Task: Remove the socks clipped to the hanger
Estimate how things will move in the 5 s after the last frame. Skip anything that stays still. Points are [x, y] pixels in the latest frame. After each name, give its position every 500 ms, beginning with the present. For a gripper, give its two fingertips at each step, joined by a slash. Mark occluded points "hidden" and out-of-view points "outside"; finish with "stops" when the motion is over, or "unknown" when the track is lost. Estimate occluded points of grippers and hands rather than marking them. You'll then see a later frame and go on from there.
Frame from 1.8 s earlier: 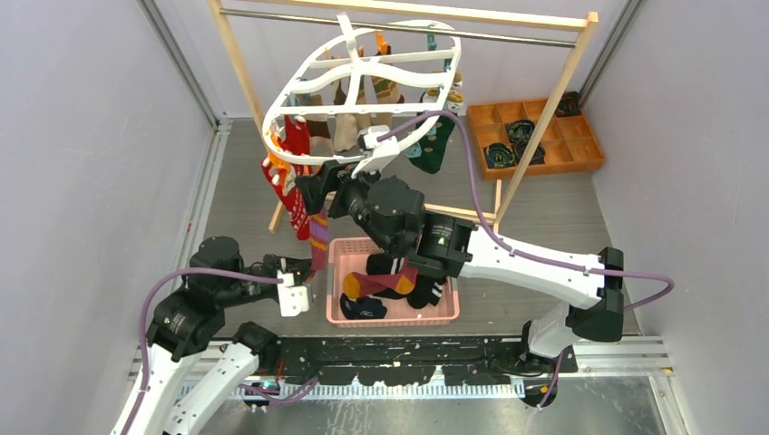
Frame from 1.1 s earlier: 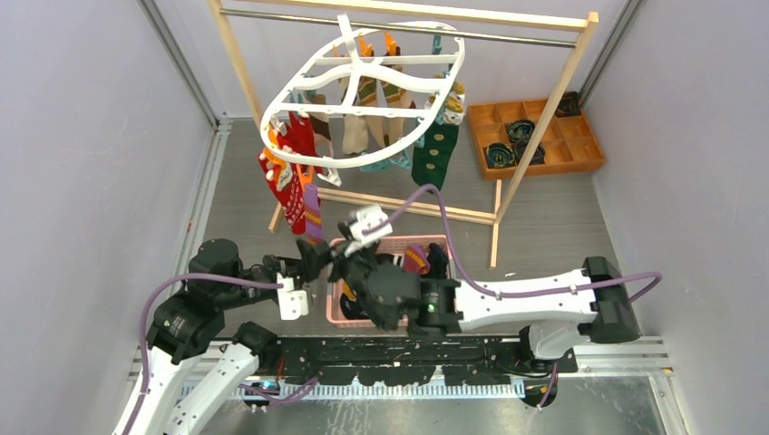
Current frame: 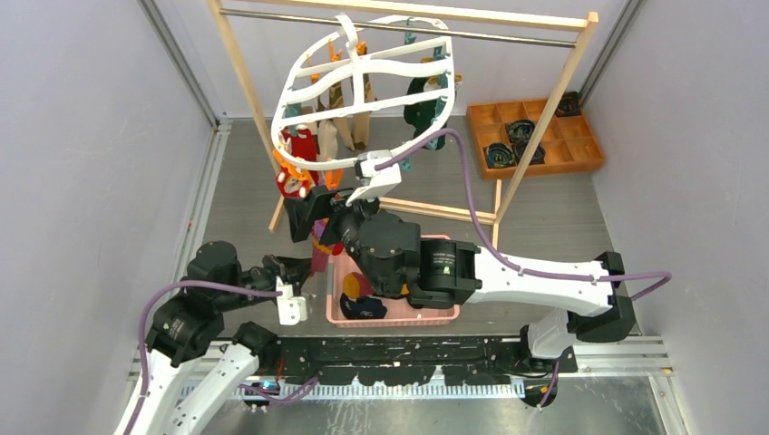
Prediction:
white round clip hanger: [363, 91] [362, 92] [361, 93] [360, 94] [355, 92] [345, 90] stops
purple sock with orange stripes: [322, 234] [320, 234] [319, 234] [317, 234] [316, 232] [315, 237] [316, 259] [318, 282] [320, 290] [328, 293] [361, 280]
red patterned Christmas sock: [298, 195] [296, 196] [294, 196] [291, 198] [288, 203] [286, 197] [287, 202] [287, 208] [295, 208] [296, 207] [288, 204]
red patterned sock with cat face: [290, 184] [286, 183] [283, 183] [279, 183] [274, 185] [272, 182] [272, 186] [272, 190] [276, 191] [275, 190] [270, 189]
plain red sock with white bear: [300, 151] [300, 149] [299, 146] [297, 144] [292, 144] [285, 142] stops
left gripper: [315, 261]/[314, 268] [314, 262]/[313, 269] [314, 262]/[313, 270] [314, 263]/[312, 270] [314, 263]/[312, 270] [313, 265]/[312, 272] [312, 275]/[311, 282] [311, 285]/[309, 291] [312, 287]/[310, 294] [314, 276]/[314, 305] [307, 244]/[320, 292]
right gripper: [285, 199]/[296, 239] [285, 193]/[294, 232] [285, 187]/[293, 225] [286, 179]/[293, 216] [290, 167]/[297, 204] [296, 173]/[303, 205] [305, 193]/[320, 226] [314, 214]/[336, 248] [328, 257]/[321, 292] [339, 279]/[330, 299] [367, 270]/[371, 276]

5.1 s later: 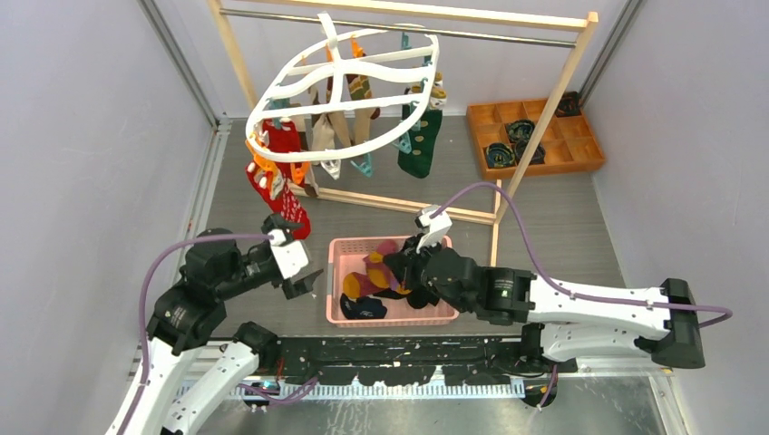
white round clip hanger: [342, 93] [343, 92] [342, 93] [340, 95] [352, 93] [357, 93] stops
purple sock with orange stripes: [382, 267] [401, 277] [400, 292] [399, 297] stops
red patterned Christmas sock: [284, 202] [291, 204] [288, 205] [290, 205] [308, 238] [320, 255] [324, 252] [322, 252] [321, 251] [321, 248] [321, 262]
red patterned sock with cat face: [268, 187] [271, 187] [268, 186] [270, 184] [290, 195] [296, 200] [290, 195] [292, 196] [295, 198] [296, 198] [298, 204]
plain red sock with white bear: [285, 143] [286, 141] [284, 140] [284, 137] [298, 155] stops
left gripper: [300, 225]/[323, 272] [273, 219]/[304, 251] [267, 205]/[294, 227] [267, 194]/[287, 210] [292, 230]/[298, 238] [309, 253]/[309, 258] [315, 256]/[315, 261] [312, 257]/[312, 262] stops
right gripper: [384, 257]/[389, 264] [397, 241]/[396, 276] [391, 247]/[401, 280] [385, 254]/[397, 283] [351, 248]/[371, 277] [314, 230]/[336, 265] [285, 205]/[301, 247] [293, 187]/[296, 234] [291, 173]/[292, 218] [292, 169]/[293, 202] [302, 172]/[305, 195]

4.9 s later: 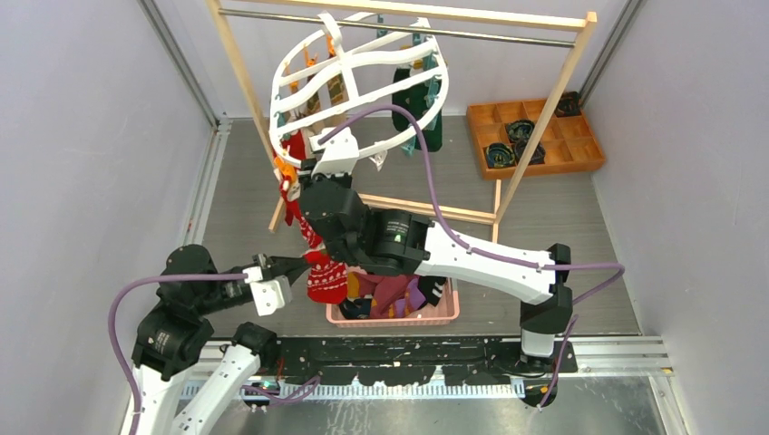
white round clip hanger: [359, 89] [366, 90] [358, 92] [355, 93] [346, 93] [340, 95] [338, 97] stops
red patterned Christmas sock: [322, 256] [316, 304] [321, 306] [344, 299] [375, 285] [384, 281] [385, 280] [387, 280] stops
red patterned sock with cat face: [296, 203] [313, 207] [298, 209] [306, 204] [286, 198] [275, 192] [273, 185] [270, 178] [267, 166] [264, 153] [264, 149]
plain red sock with white bear: [296, 160] [299, 168] [286, 168] [293, 157] [287, 147] [282, 140] [282, 136] [282, 131] [286, 128] [290, 125] [292, 125]
left gripper: [314, 258]/[314, 263] [308, 283]/[306, 289] [310, 285]/[309, 291] [310, 265]/[316, 295] [305, 242]/[321, 287] [293, 219]/[309, 263] [279, 195]/[287, 238] [265, 172]/[265, 213] [259, 179]/[263, 206] [252, 189]/[262, 200] [250, 177]/[263, 182]
right gripper: [302, 171]/[305, 190] [305, 181]/[306, 226] [333, 255]/[319, 287] [354, 279]/[351, 291] [391, 264]/[394, 270] [397, 258]/[402, 269] [390, 253]/[398, 274] [382, 248]/[393, 279] [380, 227]/[390, 259] [378, 206]/[388, 239] [395, 157]/[402, 194]

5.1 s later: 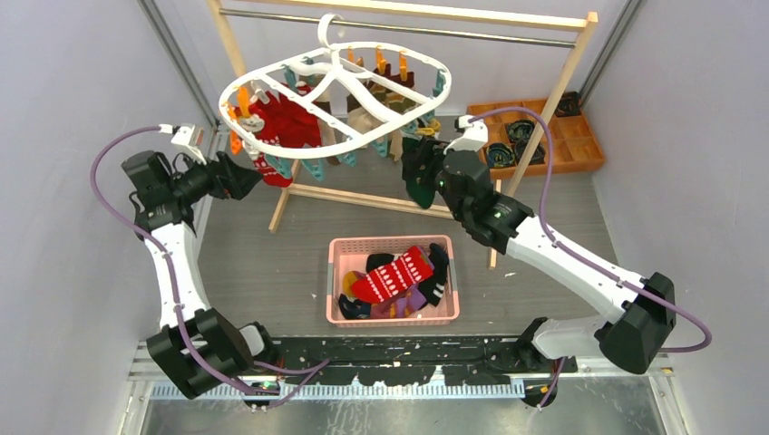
white round clip hanger: [335, 99] [339, 100] [332, 100] [346, 98] [353, 94] [372, 84] [362, 92] [357, 93] [352, 93] [355, 94] [366, 94]
red patterned sock with cat face: [264, 150] [274, 182] [267, 186] [292, 228] [302, 240] [341, 237] [333, 244] [333, 248] stops
plain red sock with white bear: [292, 125] [285, 132] [279, 133] [303, 181] [291, 187] [313, 172] [296, 183] [291, 183] [286, 182] [290, 182] [300, 183]
left gripper: [250, 169]/[263, 175] [252, 159]/[257, 174] [267, 180]/[268, 185] [292, 228]/[292, 232] [302, 243]/[302, 248] [340, 231]/[339, 237] [324, 248]/[323, 254] [326, 250]/[325, 255] [330, 251]/[329, 255] stops
right gripper: [404, 138]/[408, 177] [419, 160]/[413, 184] [402, 198]/[416, 229] [372, 238]/[388, 270] [325, 251]/[348, 290] [310, 249]/[331, 287] [309, 231]/[333, 269] [308, 220]/[336, 253] [308, 208]/[339, 238] [310, 203]/[344, 232] [309, 204]/[344, 233]

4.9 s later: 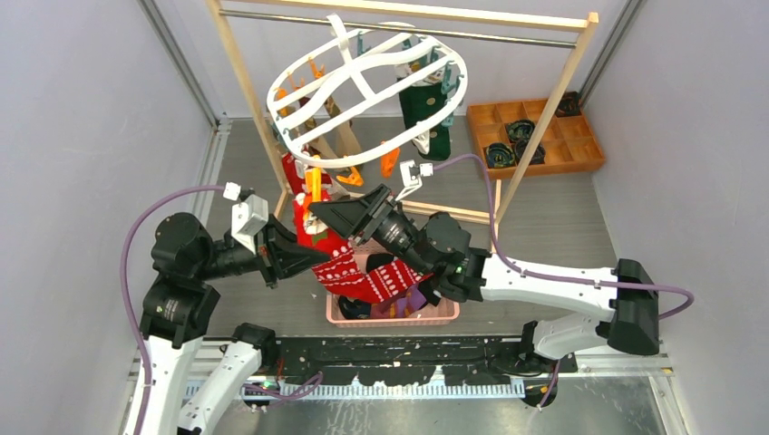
red patterned sock with cat face: [330, 251] [330, 251] [329, 250] [329, 250] [329, 253] [330, 256] [327, 271] [324, 275] [340, 276] [363, 277] [388, 279]
left gripper: [330, 255]/[329, 258] [330, 256]/[329, 259] [330, 255]/[329, 259] [330, 256]/[329, 260] [331, 259]/[330, 262] [332, 263]/[331, 267] [331, 275]/[330, 279] [328, 281]/[327, 284] [323, 263]/[329, 291] [317, 248]/[331, 289] [310, 243]/[331, 279]
right gripper: [309, 207]/[345, 236] [308, 185]/[341, 214] [309, 174]/[341, 204] [313, 177]/[344, 208] [312, 178]/[340, 206] [307, 172]/[327, 190] [308, 172]/[325, 187] [328, 208]/[356, 228] [346, 243]/[362, 255] [370, 260]/[375, 266] [401, 264]/[405, 271]

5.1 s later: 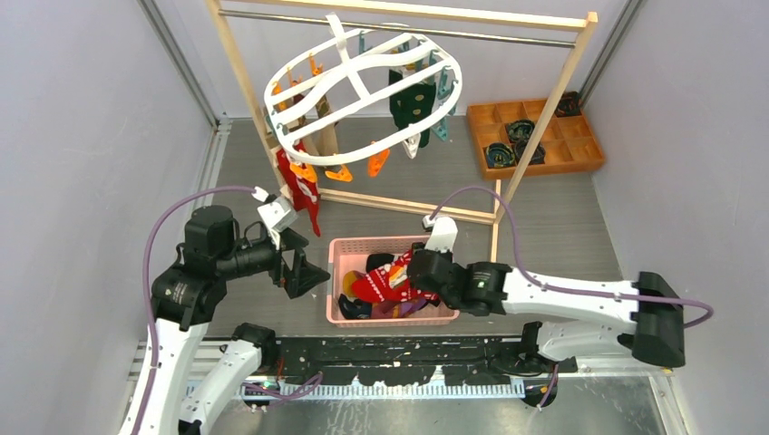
plain red sock with white bear: [302, 187] [306, 187] [306, 190] [313, 200] [329, 220] [346, 239] [352, 245] [351, 244] [342, 243] [337, 244] [333, 243]
left gripper: [308, 242]/[330, 276] [298, 233]/[321, 264] [283, 218]/[305, 245] [283, 213]/[302, 236] [308, 222]/[320, 245] [333, 232]/[338, 254] [338, 249]/[339, 267] [335, 261]/[336, 275] [335, 270]/[335, 274] [333, 276]/[333, 279] [330, 277]/[330, 281]
right gripper: [410, 266]/[413, 273] [379, 244]/[389, 263] [336, 223]/[345, 235] [314, 217]/[322, 225] [327, 237]/[333, 244] [339, 257]/[345, 262] [342, 263]/[347, 268] [351, 257]/[349, 267] [354, 240]/[351, 262] [333, 222]/[362, 255] [307, 199]/[340, 231]

